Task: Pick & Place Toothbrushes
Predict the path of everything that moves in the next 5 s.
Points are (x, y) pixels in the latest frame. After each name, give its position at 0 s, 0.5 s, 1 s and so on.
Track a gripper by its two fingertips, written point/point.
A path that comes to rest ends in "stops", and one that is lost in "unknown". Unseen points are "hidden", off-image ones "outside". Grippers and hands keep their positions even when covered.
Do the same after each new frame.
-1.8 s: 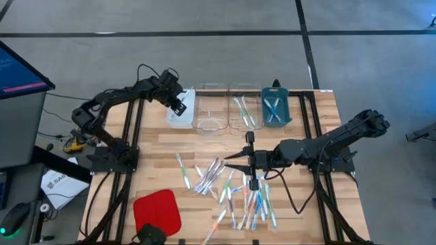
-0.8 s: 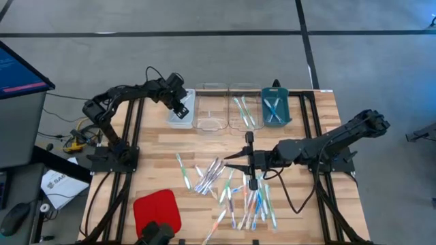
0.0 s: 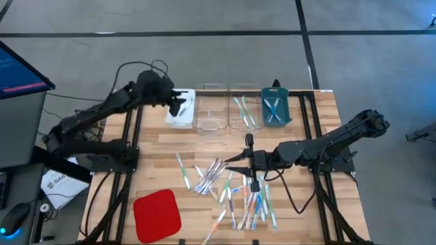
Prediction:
pink toothbrush: (245, 191) (245, 191) (245, 191) (245, 191) hidden (245, 191) (245, 191) (245, 191) (245, 191) (245, 190) (241, 172)
robot's left gripper: (182, 95)/(186, 101) (195, 125)/(192, 134) (180, 148)/(172, 156) (175, 151)/(167, 159) (173, 153)/(164, 160) (172, 153)/(164, 160) (172, 153)/(164, 160) (172, 153)/(164, 160) (172, 153)/(164, 160) (171, 154)/(163, 161) (164, 159)/(155, 165)
robot's right gripper: (225, 168)/(225, 162) (225, 169)/(225, 164) (234, 180)/(235, 177) (232, 207)/(235, 205) (239, 206)/(243, 204) (241, 199)/(250, 194) (240, 199)/(248, 194) (241, 194)/(245, 191) (243, 194)/(248, 191) (245, 193)/(246, 193) (238, 176)/(239, 175)

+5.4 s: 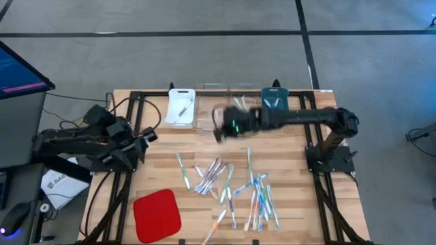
pink toothbrush: (230, 130) (227, 123) (223, 116) (221, 110) (221, 110) (211, 111) (211, 116) stops
robot's left gripper: (143, 163)/(133, 169) (134, 166)/(123, 171) (132, 167)/(121, 172) (133, 166)/(122, 171) (133, 166)/(122, 171) (133, 166)/(122, 171) (133, 166)/(123, 171) (135, 166)/(124, 172) (143, 164)/(133, 170) (147, 162)/(137, 168) (147, 161)/(137, 167)
robot's right gripper: (220, 131)/(220, 131) (212, 92)/(212, 92) (217, 105)/(217, 105) (221, 106)/(221, 106) (221, 106)/(222, 106) (217, 106)/(219, 106) (214, 106)/(216, 105) (209, 111)/(210, 110) (228, 130)/(229, 128) (238, 177)/(239, 175) (293, 230)/(293, 230)

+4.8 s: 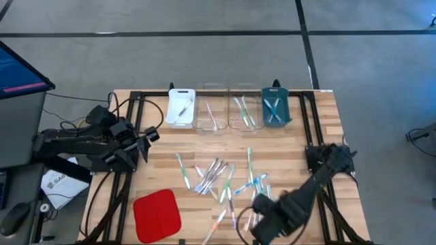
purple toothbrush: (206, 174) (206, 174) (206, 174) (206, 174) (206, 174) (204, 173) (198, 170) stops
orange toothbrush: (215, 227) (215, 227) (215, 227) (215, 227) (214, 227) (210, 227) (205, 225) stops
mint green toothbrush: (251, 166) (251, 166) (251, 166) (251, 166) (249, 165) (241, 161) (226, 153) stops
green toothbrush: (227, 184) (227, 184) (227, 184) (227, 184) (227, 184) (221, 181) (208, 178) stops
pile of wrapped toothbrushes: (259, 202) (259, 202) (258, 202) (256, 202) (248, 200) (234, 193) (222, 185) stops
robot's left gripper: (147, 162)/(137, 168) (148, 161)/(138, 167) (149, 161)/(140, 167) (150, 161)/(141, 167) (150, 161)/(140, 167) (150, 161)/(140, 167) (150, 161)/(140, 167) (148, 163)/(138, 169) (170, 167)/(162, 174) (191, 163)/(191, 170) (196, 165)/(199, 170)
robot's right gripper: (269, 220)/(271, 218) (301, 218)/(301, 218) (291, 214)/(291, 214) (282, 210)/(282, 210) (264, 206)/(264, 206) (246, 196)/(246, 196) (231, 182)/(231, 182) (223, 182)/(223, 182) (214, 165)/(215, 164) (223, 132)/(223, 131) (226, 139)/(226, 136)

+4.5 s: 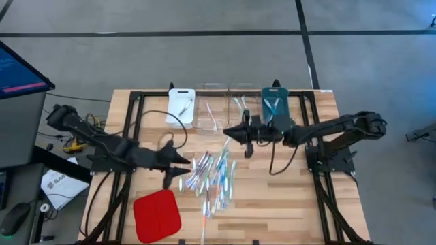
purple toothbrush: (197, 169) (197, 169) (197, 169) (197, 169) (197, 170) (196, 170) (189, 150) (182, 129) (175, 113) (177, 103) (179, 91)
green toothbrush: (181, 171) (181, 171) (181, 171) (181, 171) (181, 172) (181, 172) (177, 171) (174, 170) stops
robot's left gripper: (191, 163)/(191, 170) (196, 165)/(199, 170) (197, 160)/(201, 165) (197, 160)/(201, 165) (197, 162)/(201, 167) (197, 163)/(200, 166) (200, 160)/(200, 160) (193, 132)/(193, 133) (179, 105)/(180, 106) (177, 96)/(178, 97) (181, 90)/(181, 90)
robot's right gripper: (223, 132)/(223, 131) (226, 139)/(226, 136) (228, 142)/(228, 139) (228, 141)/(228, 138) (228, 142)/(228, 139) (228, 142)/(228, 139) (228, 142)/(228, 139) (228, 142)/(228, 139) (227, 135)/(227, 132) (229, 115)/(229, 112) (230, 104)/(230, 101)

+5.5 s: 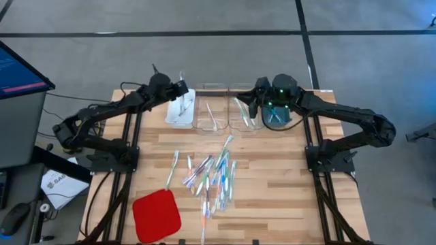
purple toothbrush: (182, 92) (182, 99) (181, 104) (180, 105) stops
robot's left gripper: (183, 89)/(184, 88) (180, 100)/(181, 100) (183, 105)/(183, 104) (181, 103)/(181, 103) (182, 104)/(182, 104) (184, 104)/(187, 103) (185, 102)/(188, 100) (184, 95)/(185, 95) (184, 93)/(184, 93) (186, 98)/(186, 98) (182, 98)/(182, 98)
robot's right gripper: (236, 97)/(238, 95) (242, 90)/(244, 88) (242, 85)/(244, 84) (242, 85)/(244, 84) (242, 86)/(243, 84) (242, 87)/(244, 85) (242, 87)/(244, 85) (242, 87)/(244, 85) (241, 84)/(243, 82) stops

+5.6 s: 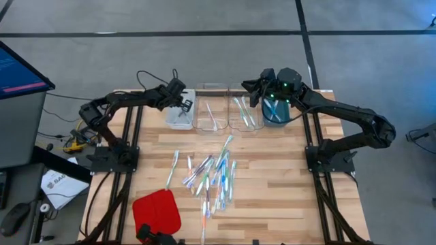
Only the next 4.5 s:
robot's left gripper: (179, 98)/(179, 98) (187, 95)/(187, 95) (195, 137)/(195, 137) (200, 159)/(200, 159) (209, 162)/(209, 162) (209, 159)/(209, 159) (212, 156)/(212, 156) (214, 159)/(214, 159) (219, 164)/(219, 164) (221, 176)/(221, 176)
robot's right gripper: (241, 83)/(243, 82) (241, 84)/(242, 83) (239, 88)/(241, 86) (237, 91)/(238, 89) (235, 93)/(236, 90) (232, 124)/(232, 121) (237, 150)/(236, 147) (247, 168)/(247, 165) (247, 172)/(246, 169) (251, 185)/(249, 182)

